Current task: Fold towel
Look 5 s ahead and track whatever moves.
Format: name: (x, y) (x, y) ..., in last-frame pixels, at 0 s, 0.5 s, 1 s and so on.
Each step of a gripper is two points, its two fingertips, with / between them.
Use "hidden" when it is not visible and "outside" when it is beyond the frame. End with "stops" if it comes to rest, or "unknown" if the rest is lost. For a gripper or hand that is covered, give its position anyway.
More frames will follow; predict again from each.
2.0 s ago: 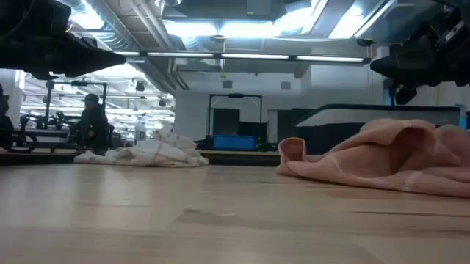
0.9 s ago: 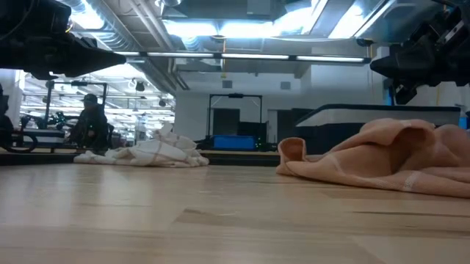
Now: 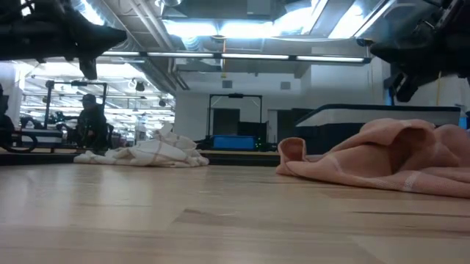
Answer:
white checked towel: (153, 153) (153, 153) (153, 153) (153, 153) (155, 153) (187, 153) (187, 153) (187, 153) (187, 153) (188, 139) (182, 115)
robot's left gripper: (127, 37)/(127, 37) (147, 18)/(147, 18) (157, 84)/(157, 84) (133, 121)/(141, 122) (123, 163)/(131, 163) (146, 144)/(150, 141) (139, 143)/(139, 141) (139, 153)/(139, 152) (137, 159)/(136, 159) (166, 74)/(166, 74) outside
robot's right gripper: (369, 41)/(368, 43) (358, 56)/(358, 58) (351, 61)/(351, 62) (346, 69)/(346, 70) (345, 77)/(345, 78) (337, 45)/(337, 47) (326, 75)/(326, 76) (321, 77)/(321, 78) (320, 77)/(320, 78) (309, 42)/(309, 43) (264, 45)/(265, 47)

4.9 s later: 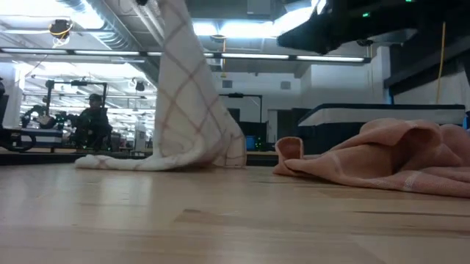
white checked towel: (187, 112) (160, 128) (145, 143) (143, 146) (163, 134) (178, 109) (192, 82) (205, 75) (186, 93) (146, 125) (140, 136)
robot's left gripper: outside (113, 58)/(113, 58) (65, 122)/(65, 122) (71, 123)/(71, 122) (75, 102)/(75, 102) outside outside outside outside (90, 64)/(90, 64) (86, 93)/(86, 93)
robot's right gripper: (273, 35)/(274, 38) (238, 113)/(238, 110) (222, 132)/(219, 126) (235, 159)/(228, 155) (244, 111)/(243, 111) (255, 15)/(255, 15) outside outside (262, 13)/(262, 13) (239, 109)/(239, 109) (227, 100)/(227, 100)

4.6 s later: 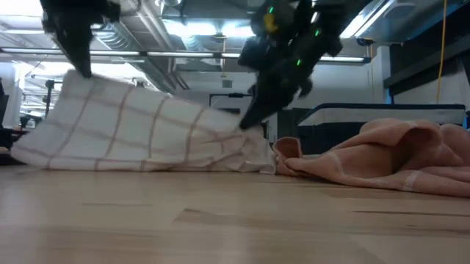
white checked towel: (138, 132) (141, 137) (144, 141) (145, 144) (145, 144) (146, 144) (158, 133) (188, 103) (203, 73) (199, 75) (178, 79)
robot's left gripper: (87, 77)/(87, 77) (86, 96)/(86, 96) (91, 104)/(91, 105) (91, 104)/(92, 104) (94, 104)/(94, 104) (95, 104)/(95, 104) (97, 102)/(97, 102) (133, 8)/(134, 8) outside outside outside
robot's right gripper: (239, 124)/(239, 124) (228, 109)/(228, 109) (250, 105)/(251, 106) (250, 139)/(252, 137) (240, 146)/(248, 141) (255, 157)/(260, 150) (255, 124)/(256, 124) outside outside outside outside

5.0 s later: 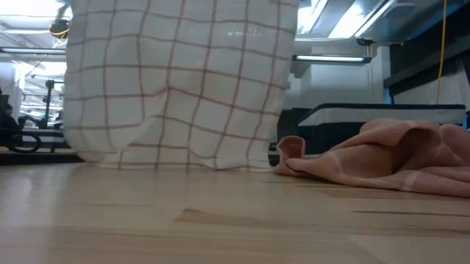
white checked towel: (178, 79) (175, 80) (172, 80) (169, 81) (164, 92) (159, 104) (157, 96) (155, 92) (155, 91) (156, 90) (133, 94)
robot's right gripper: outside outside outside outside outside outside outside (283, 20)/(283, 20) outside outside outside

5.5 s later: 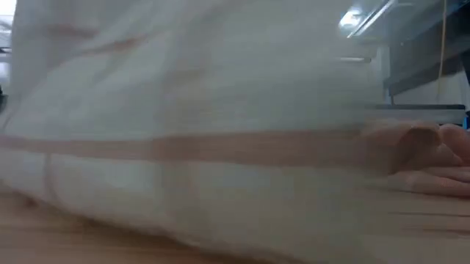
white checked towel: (198, 117) (229, 123) (217, 139) (228, 125) (231, 128) (235, 132) (235, 132) (92, 84) (107, 79) (178, 83) (226, 90)

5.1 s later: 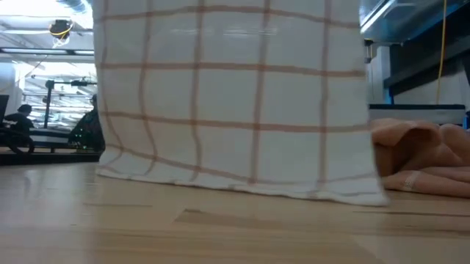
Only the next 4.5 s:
white checked towel: (235, 91) (211, 95) (179, 93) (171, 98) (183, 104) (184, 109) (172, 96) (158, 105) (144, 114) (132, 121)

